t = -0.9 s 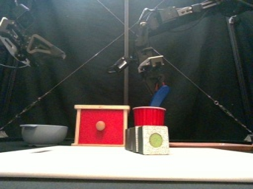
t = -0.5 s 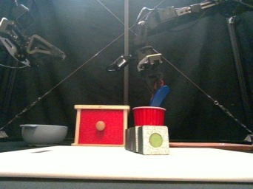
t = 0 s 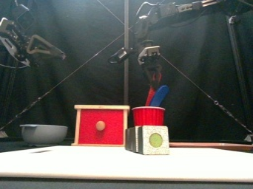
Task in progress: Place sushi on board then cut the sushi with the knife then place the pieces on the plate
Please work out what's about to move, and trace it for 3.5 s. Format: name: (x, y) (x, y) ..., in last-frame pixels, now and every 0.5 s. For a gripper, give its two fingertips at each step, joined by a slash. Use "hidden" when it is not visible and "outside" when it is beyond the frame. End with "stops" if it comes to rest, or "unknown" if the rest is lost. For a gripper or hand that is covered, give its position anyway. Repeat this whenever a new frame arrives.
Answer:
red plastic knife: (149, 102) (151, 90) (161, 74) (165, 58) (163, 49) (153, 52) (149, 61) (147, 73)
robot's left gripper: (59, 56)/(55, 49) (59, 56)/(55, 49) (60, 53)/(57, 46) (65, 40)/(61, 31) (77, 39)/(68, 22) (87, 47)/(79, 30) (100, 56)/(94, 40) (106, 71)/(103, 58)
robot's right gripper: (153, 86)/(153, 86) (156, 73)/(156, 74) (168, 54)/(167, 54) (175, 36)/(174, 37) (187, 31)/(186, 32) (180, 38)/(179, 39) (174, 54)/(173, 55) (173, 61)/(172, 62)

